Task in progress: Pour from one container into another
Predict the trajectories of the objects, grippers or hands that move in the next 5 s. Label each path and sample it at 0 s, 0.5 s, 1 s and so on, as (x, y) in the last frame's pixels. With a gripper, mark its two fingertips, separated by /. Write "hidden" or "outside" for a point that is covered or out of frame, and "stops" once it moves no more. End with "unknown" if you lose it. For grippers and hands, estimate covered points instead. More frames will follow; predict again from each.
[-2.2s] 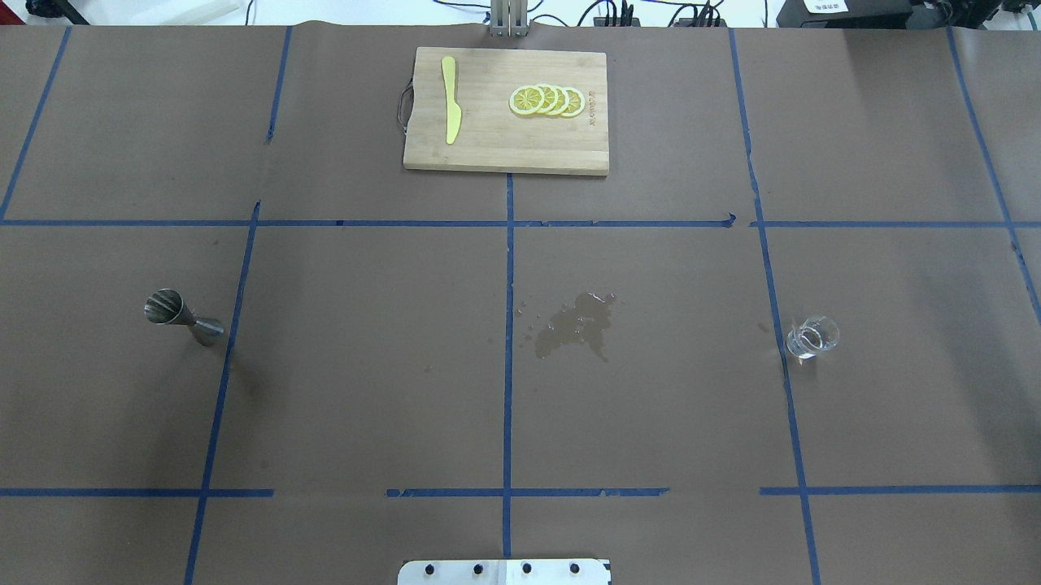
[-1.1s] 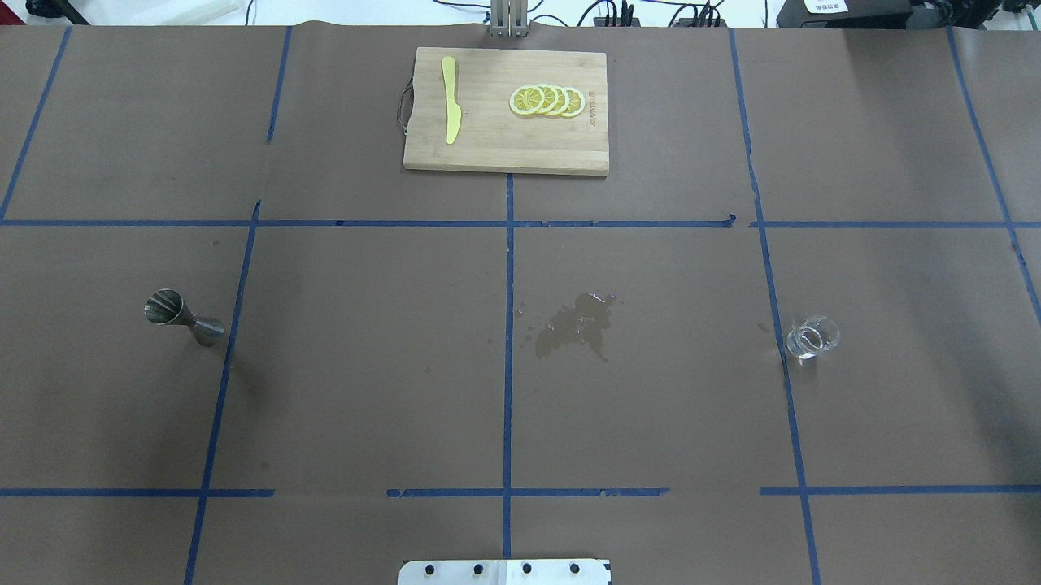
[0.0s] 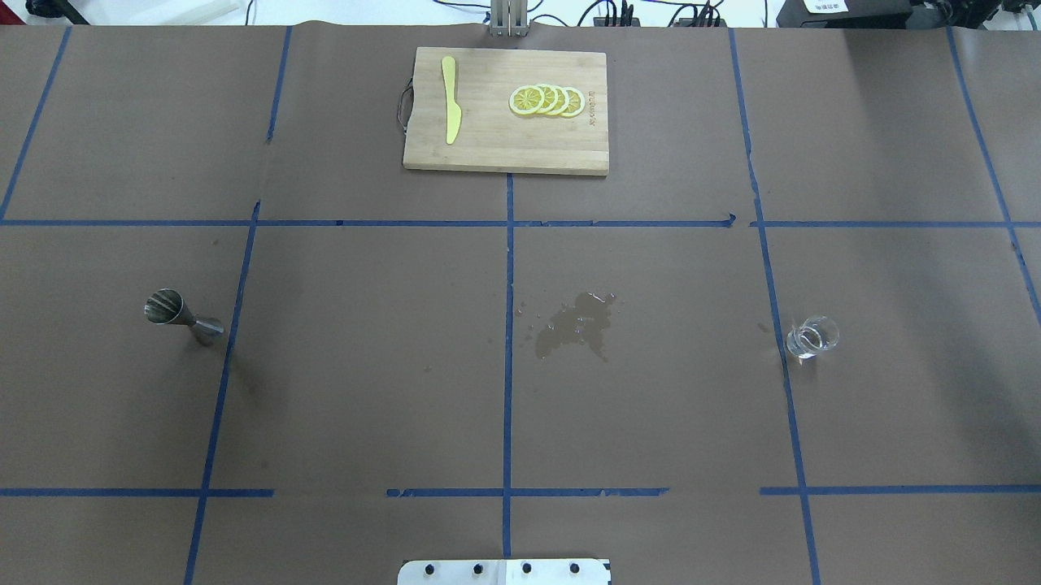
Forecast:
robot's left gripper: outside outside outside/(35, 150) (43, 176)/(117, 186) (54, 222)/(134, 226) (96, 264)/(168, 265) (128, 288)/(195, 289) (152, 295)/(216, 296) (149, 304)/(211, 306) (154, 308)/(215, 310) (163, 307)/(215, 309)

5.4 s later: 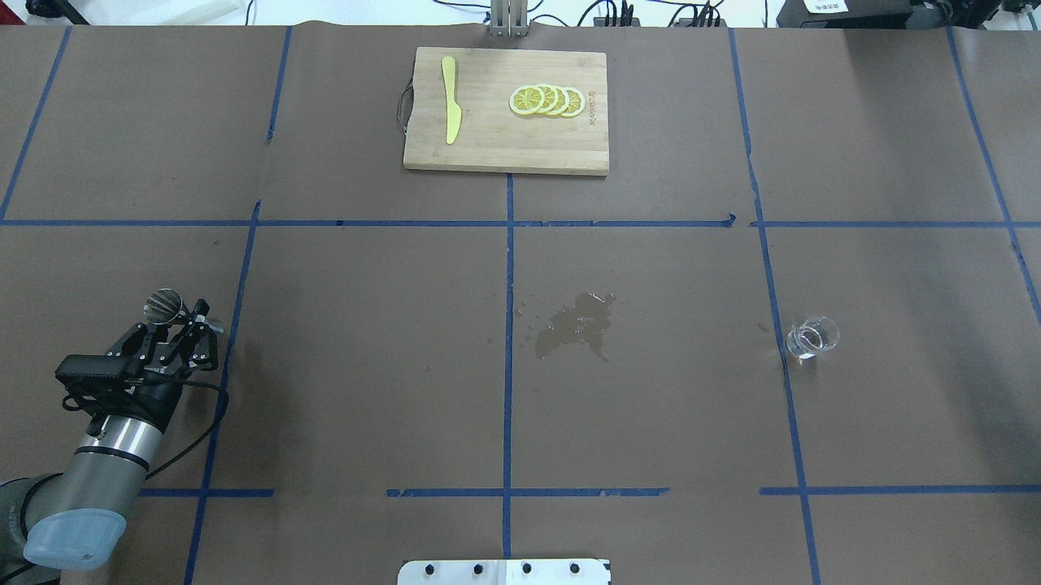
steel jigger: (181, 317) (179, 313) (195, 308) (247, 299) (300, 290) (368, 270) (477, 220) (529, 206) (539, 213) stops
robot's left gripper: (178, 303)/(205, 304) (180, 302)/(203, 303) (187, 298)/(203, 299) (198, 283)/(215, 287) (304, 300)/(317, 308) (388, 257)/(396, 272) (486, 205)/(488, 223) (537, 212)/(539, 229) (546, 230)/(549, 247) stops
robot's right gripper: outside outside outside outside outside outside outside outside (1030, 177)/outside (940, 226)/(1000, 236) (825, 274)/(887, 291)

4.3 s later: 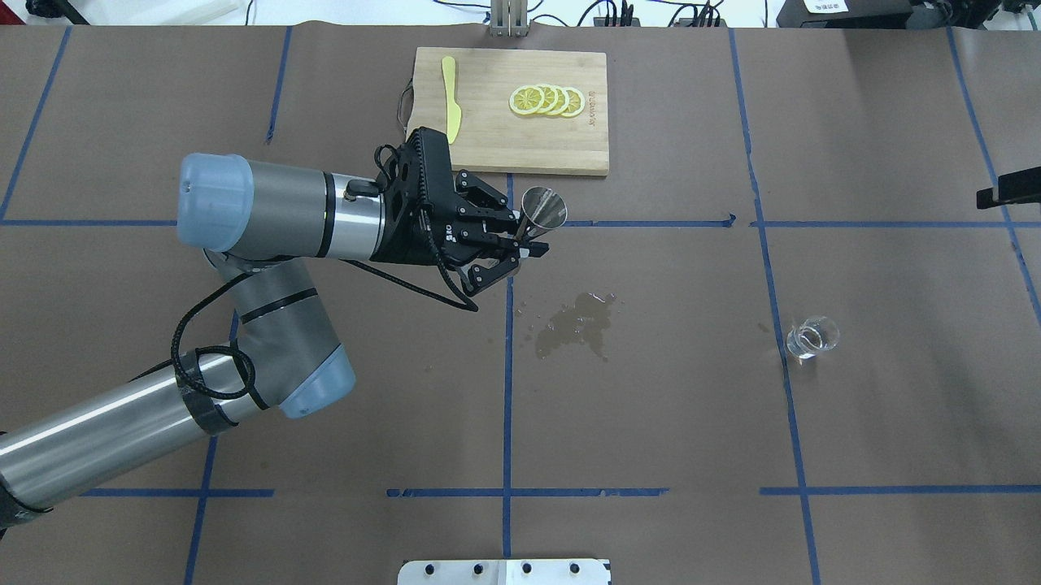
small clear glass cup: (812, 338) (812, 338) (812, 338) (812, 338) (812, 338) (812, 338) (812, 338) (812, 338) (814, 338) (804, 335) (800, 312)
robot's right gripper: (979, 201)/(1037, 207) (863, 258)/(926, 274) (807, 285)/(870, 298) (805, 298)/(870, 306) (797, 305)/(862, 312) (782, 310)/(844, 316) (785, 317)/(846, 321) (784, 321)/(841, 324) (793, 319)/(828, 321) (786, 316)/(819, 318) (768, 296)/(802, 298)

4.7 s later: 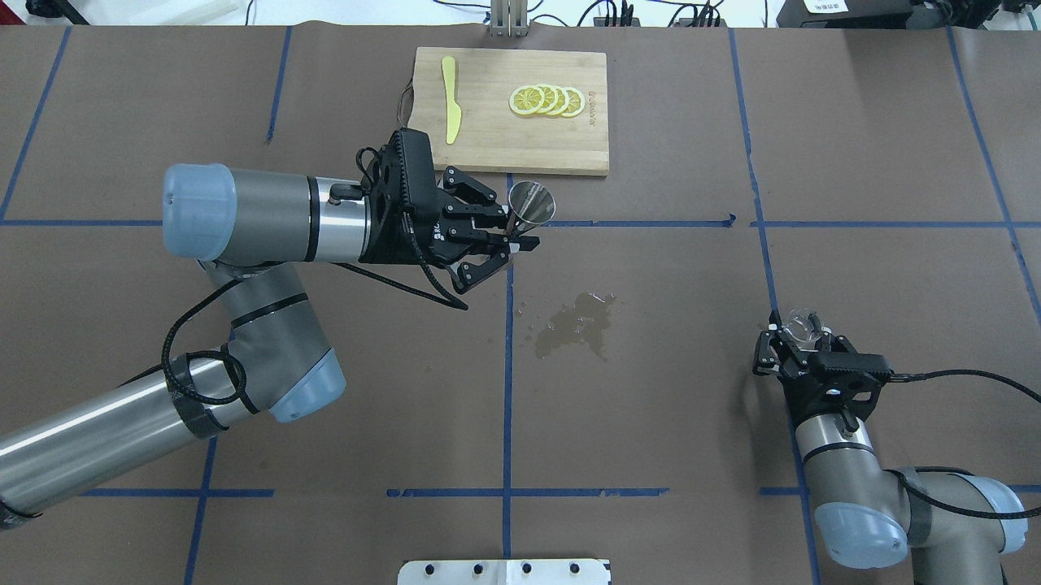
small clear glass cup: (797, 333) (802, 296) (792, 259) (750, 222) (691, 192) (634, 172) (618, 172) (607, 172) hidden hidden hidden
robot's right gripper: (775, 311)/(808, 313) (769, 282)/(804, 283) (773, 236)/(812, 232) (720, 210)/(760, 201) (658, 184)/(700, 171) (602, 163)/(646, 146) (590, 160)/(634, 140) (588, 177)/(629, 156) (575, 183)/(615, 159) (566, 180)/(605, 153) (564, 183)/(601, 154)

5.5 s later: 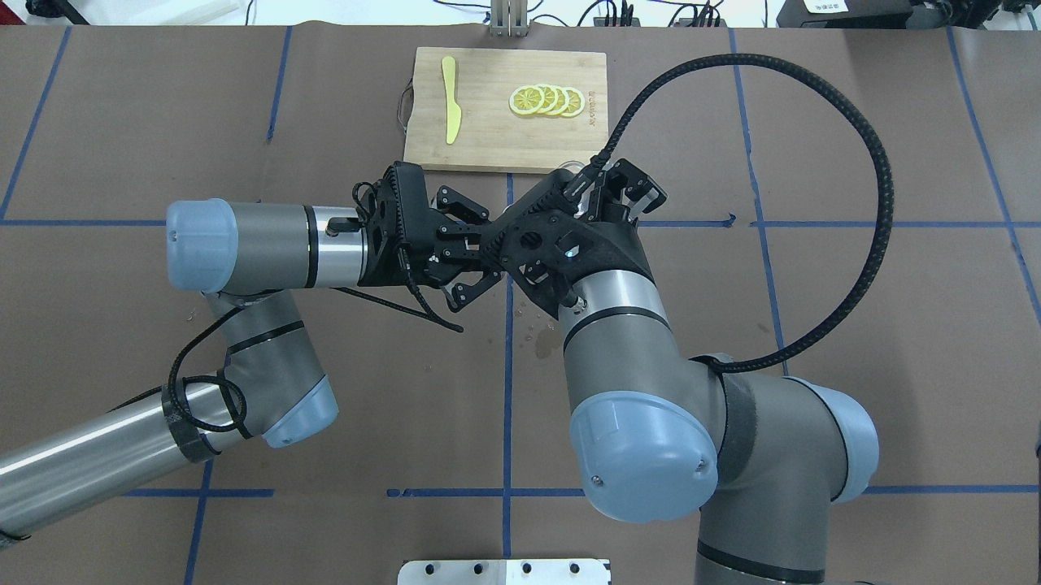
small clear glass cup: (576, 188) (563, 188) (558, 192) (553, 197) (551, 197) (551, 197) (551, 195) (551, 193) stops

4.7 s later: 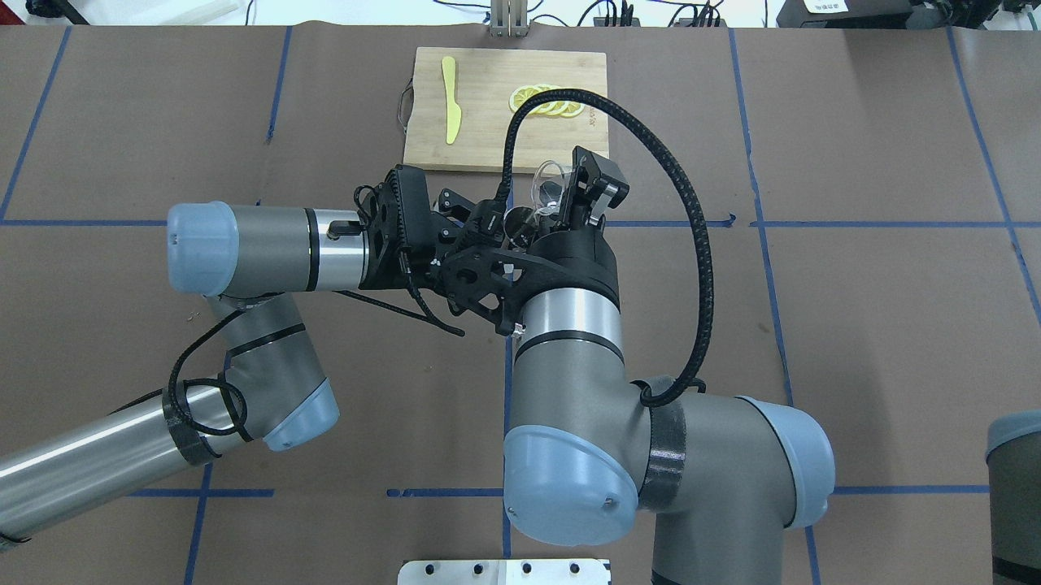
small clear glass cup: (551, 187) (550, 184) (549, 181) (548, 178) (546, 176) (540, 171) (556, 148) hidden hidden (730, 206) (743, 237)
robot's right gripper: (558, 185)/(583, 150) (559, 182)/(581, 146) (562, 176)/(579, 138) (561, 174)/(577, 135) (562, 171)/(577, 133) (537, 166)/(563, 129) (530, 152)/(576, 126) (598, 112)/(649, 90) (669, 149)/(716, 137) (705, 196)/(744, 191) (717, 243)/(753, 240)

